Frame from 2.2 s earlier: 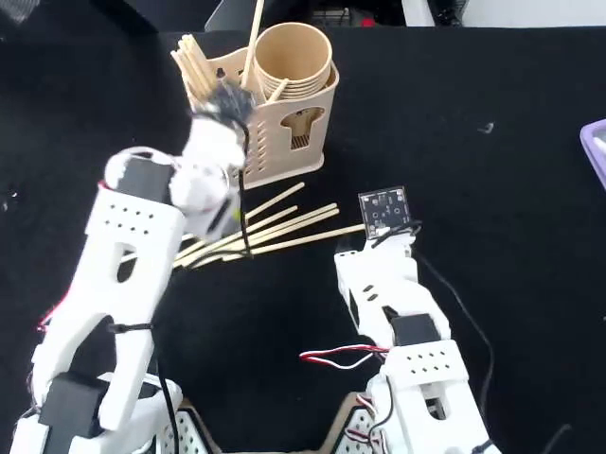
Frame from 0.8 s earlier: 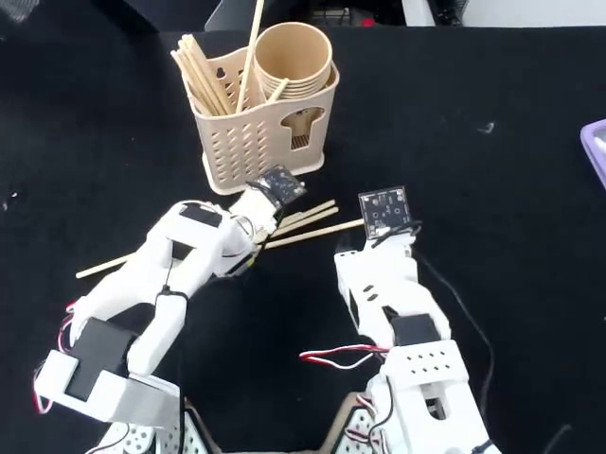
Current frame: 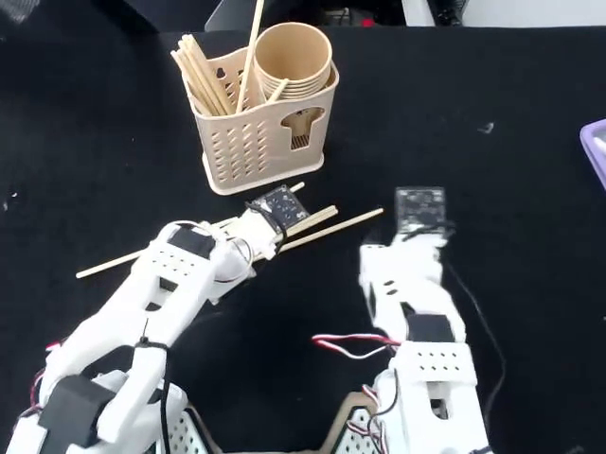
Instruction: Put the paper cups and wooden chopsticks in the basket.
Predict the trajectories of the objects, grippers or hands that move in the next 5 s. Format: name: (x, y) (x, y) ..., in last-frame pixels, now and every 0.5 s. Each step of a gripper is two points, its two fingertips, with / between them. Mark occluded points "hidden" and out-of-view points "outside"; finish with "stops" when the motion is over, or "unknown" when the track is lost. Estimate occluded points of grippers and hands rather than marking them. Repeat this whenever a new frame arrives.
wooden chopstick: (261, 242) (261, 242) (261, 242) (265, 249) (260, 256) (258, 239) (258, 163) (241, 99) (223, 60) (208, 52) (208, 54)
wooden chopstick: (306, 239) (306, 239) (306, 239) (305, 241) (293, 237) (291, 219) (279, 144) (250, 86) (226, 53) (211, 50) (217, 52)
left gripper: (230, 258)/(241, 270) (246, 261)/(260, 278) (254, 253)/(269, 273) (257, 249)/(269, 269) (256, 255)/(260, 263) (250, 242)/(255, 249) (223, 187)/(230, 193) (226, 96)/(238, 96) (216, 43)/(230, 40) (189, 43)/(201, 39) (145, 76)/(162, 74)

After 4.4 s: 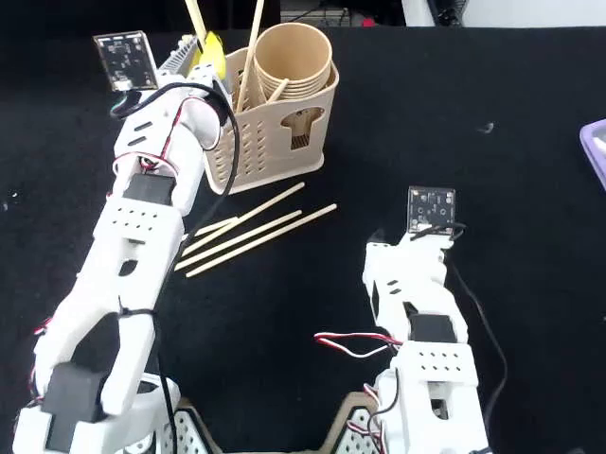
wooden chopstick: (157, 247) (157, 247) (157, 247) (159, 248) (161, 251) (165, 264) (170, 274) (170, 275) (171, 276) (171, 276) hidden
wooden chopstick: (233, 224) (233, 224) (233, 224) (234, 226) (236, 228) (239, 237) (241, 242) (241, 242) (241, 242) (241, 241) (241, 251)
wooden chopstick: (224, 246) (224, 246) (224, 246) (224, 246) (224, 246) (228, 251) (234, 259) (236, 260) (237, 261) (238, 263) (234, 270)
wooden chopstick: (261, 240) (261, 240) (261, 240) (261, 240) (261, 240) (263, 243) (269, 255) (271, 258) (274, 264) (277, 270) (276, 274)
wooden chopstick: (210, 49) (216, 52) (221, 54) stops
left gripper: (198, 36)/(209, 32) (154, 69)/(170, 67) (110, 102)/(130, 102) (119, 152)/(141, 155) (164, 212)/(184, 220) (190, 246)/(208, 256) (198, 248)/(216, 258) (205, 254)/(222, 270) (213, 257)/(229, 277) (222, 258)/(236, 282) (222, 264)/(234, 286)

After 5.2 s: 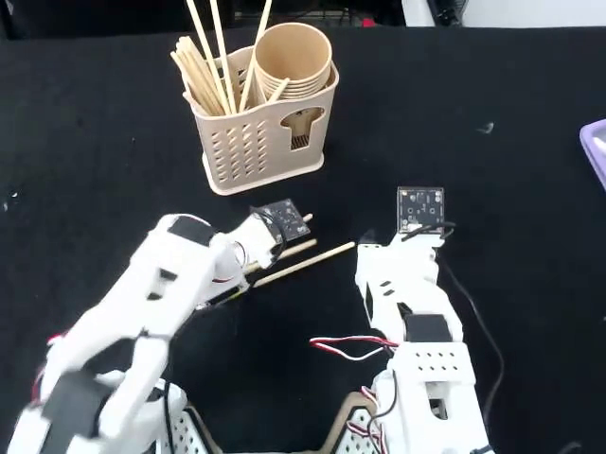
wooden chopstick: hidden hidden (205, 225) (220, 288) stops
wooden chopstick: (241, 260) (241, 238) (241, 140) (222, 72) (210, 33) (207, 47) (206, 60) (206, 67) (206, 81) (208, 93) (208, 96)
wooden chopstick: (240, 273) (241, 240) (242, 142) (224, 73) (213, 34) (211, 47) (210, 61) (211, 71) (211, 84) (212, 95) (213, 98)
left gripper: (223, 271)/(228, 282) (214, 253)/(220, 260) (221, 159)/(228, 164) (217, 68)/(232, 68) (208, 0)/(227, 0) (199, 19)/(214, 17) (196, 32)/(218, 29) (194, 29)/(218, 24) (196, 20)/(220, 16) (214, 121)/(237, 125) (229, 246)/(252, 258)

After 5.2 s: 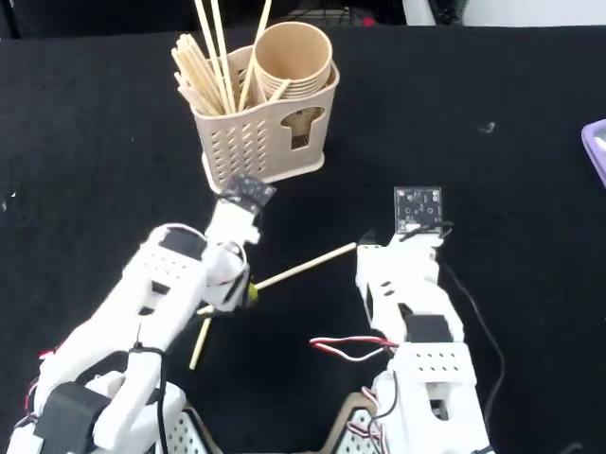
wooden chopstick: (220, 288) (226, 289) (233, 291) (240, 296) (242, 272) (226, 237) (200, 210) (176, 219) (153, 283) (139, 321) (139, 321)
wooden chopstick: (276, 279) (276, 279) (276, 279) (277, 277) (272, 247) (254, 188) (229, 121) (214, 76) (215, 65) (215, 58) (212, 57)
left gripper: (232, 282)/(255, 296) (234, 281)/(257, 296) (236, 280)/(259, 295) (248, 284)/(262, 295) (248, 262)/(254, 269) (235, 196)/(243, 201) (221, 114)/(233, 114) (211, 58)/(225, 56) (207, 43)/(219, 41) (201, 37)/(217, 33) (192, 43)/(219, 38)

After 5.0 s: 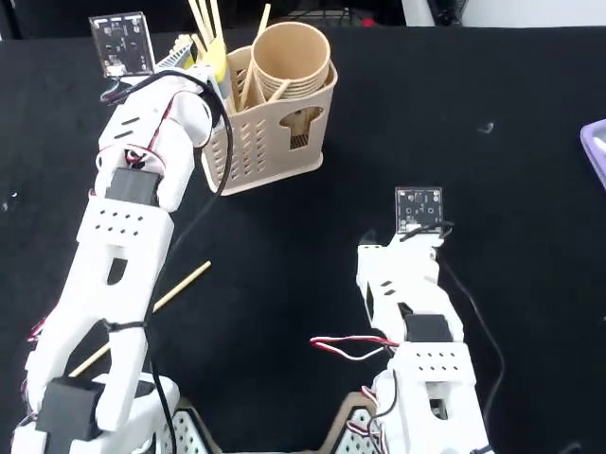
wooden chopstick: (139, 321) (139, 321) (139, 321) (139, 321) (139, 321) (139, 321) (140, 321) (136, 309) (122, 219) (137, 123) (191, 72)
left gripper: (192, 43)/(219, 38) (172, 93)/(201, 94) (175, 266)/(197, 279) (169, 290)/(190, 307) (167, 288)/(185, 307) (166, 287)/(180, 303) (169, 289)/(178, 300) (166, 276)/(173, 283) (133, 188)/(142, 189) (128, 84)/(140, 82) (174, 14)/(187, 14)

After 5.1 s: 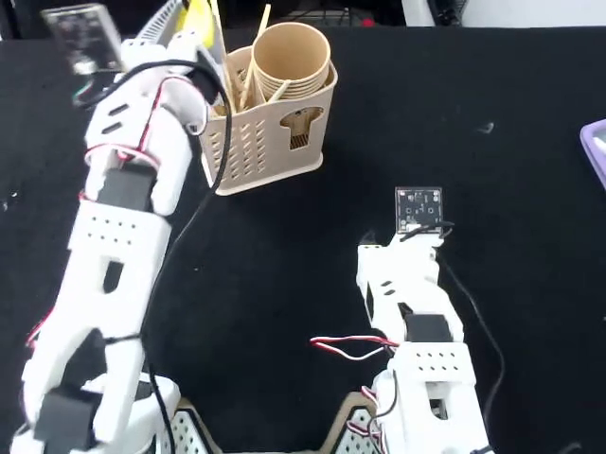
wooden chopstick: (202, 61) (203, 62) (195, 66) (175, 73) (169, 73) (177, 71) (167, 74) (167, 74) (167, 74) (167, 74) (182, 80)
left gripper: (184, 0)/(197, 0) (192, 7)/(212, 5) (189, 8)/(214, 5) (134, 2)/(159, 0) (83, 0)/(108, 0) (120, 0)/(145, 0) (107, 38)/(134, 35) (99, 123)/(127, 117) (106, 133)/(133, 130) (102, 55)/(128, 49) (149, 33)/(171, 28)

